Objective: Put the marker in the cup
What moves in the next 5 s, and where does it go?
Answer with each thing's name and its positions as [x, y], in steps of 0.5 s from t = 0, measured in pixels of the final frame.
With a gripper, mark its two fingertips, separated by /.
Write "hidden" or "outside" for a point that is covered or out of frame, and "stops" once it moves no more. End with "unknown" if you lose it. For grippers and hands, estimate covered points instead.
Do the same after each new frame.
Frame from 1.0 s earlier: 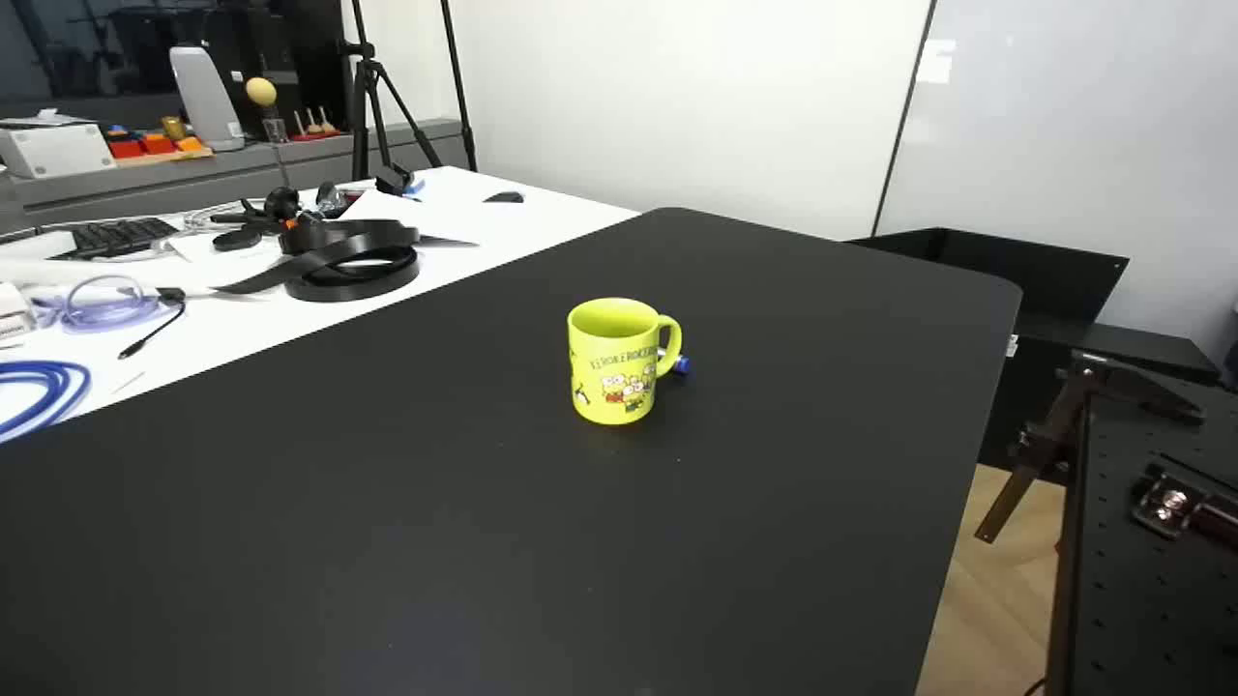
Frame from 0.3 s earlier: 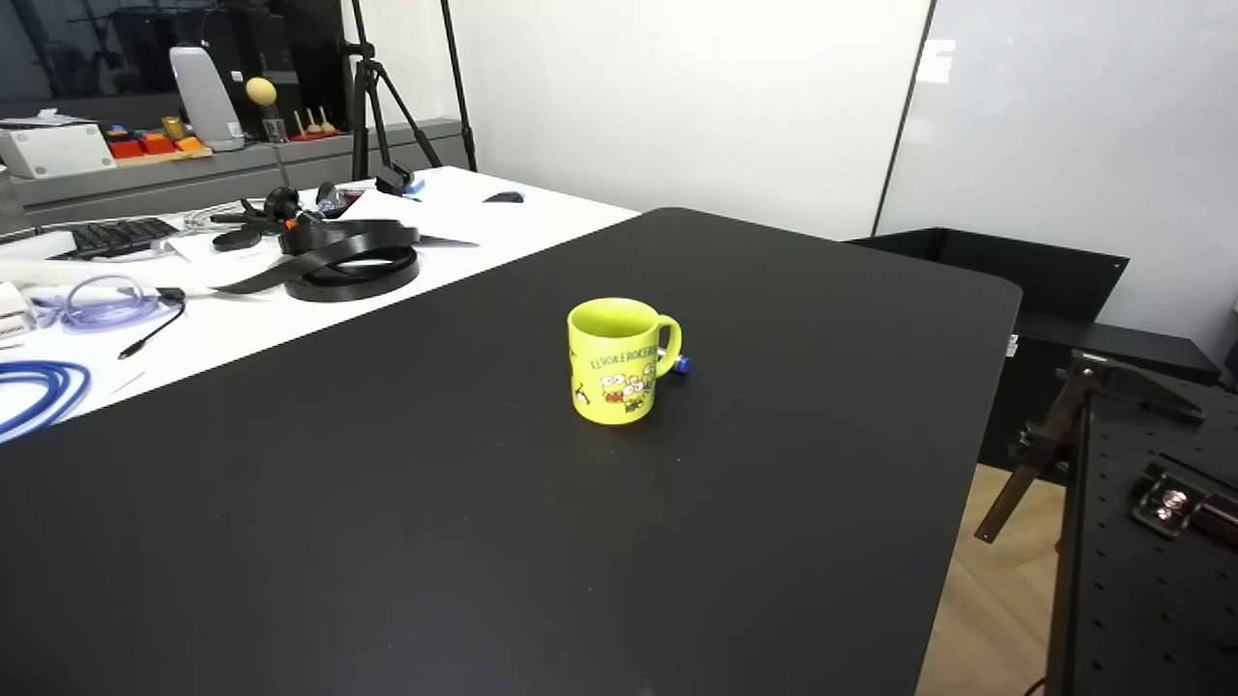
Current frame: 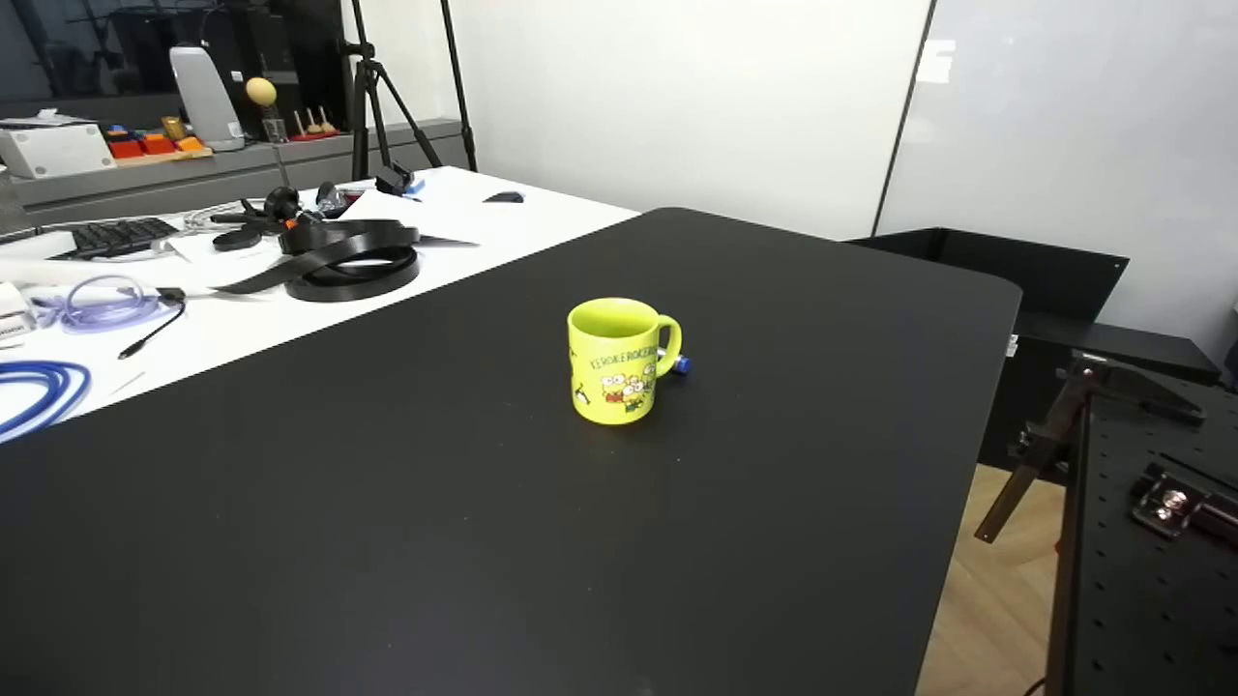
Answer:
gripper: outside outside [882, 0]/[851, 27] [858, 10]/[821, 36] [751, 118]/[694, 132] [672, 213]/[615, 228] [654, 237]/[598, 253] [667, 282]/[613, 302] [668, 299]/[615, 321] [665, 306]/[614, 329] [666, 315]/[620, 342]

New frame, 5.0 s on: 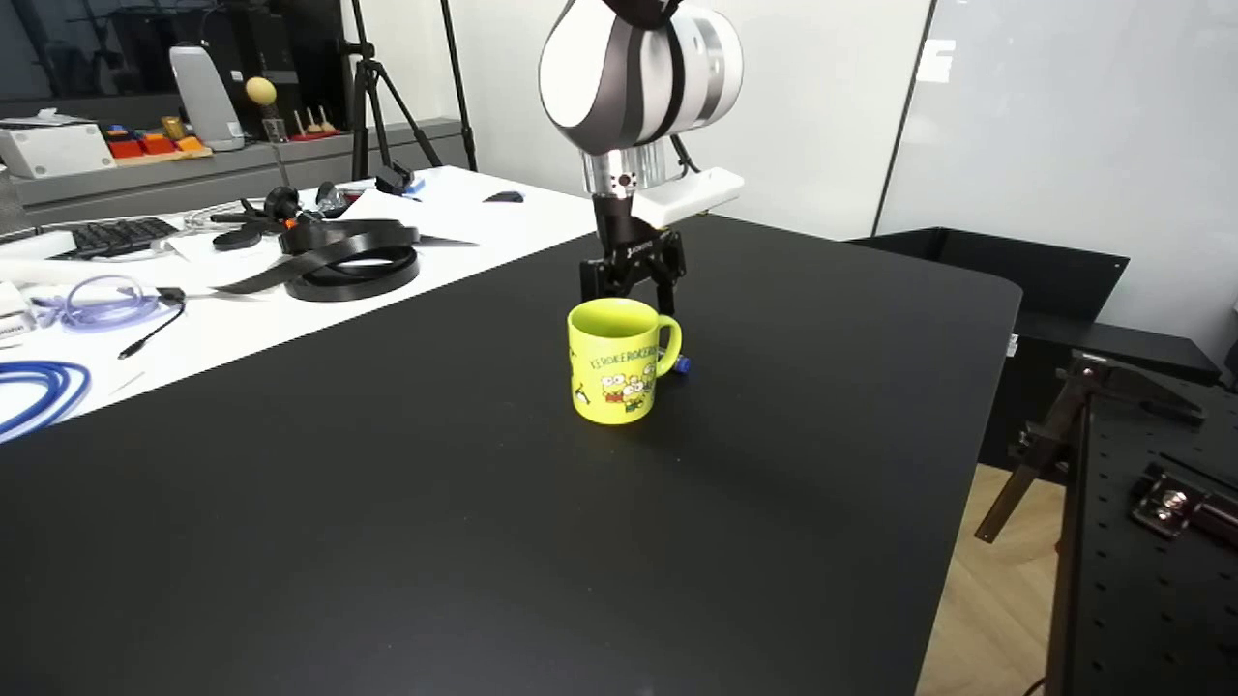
blue-capped marker: [638, 350] [642, 347] [641, 344] [625, 316] [622, 254] [588, 260] [554, 265] [558, 261] [570, 258] [564, 261] [563, 294]
gripper: [666, 315]/[620, 342] [651, 326]/[619, 346] [637, 338]/[627, 345] [625, 317]/[615, 323] [611, 243]/[601, 250] [587, 232]/[578, 240] [534, 251]/[522, 259] [539, 241]/[527, 249] [550, 233]/[537, 243] [544, 235]/[530, 244] [544, 267]/[529, 276]

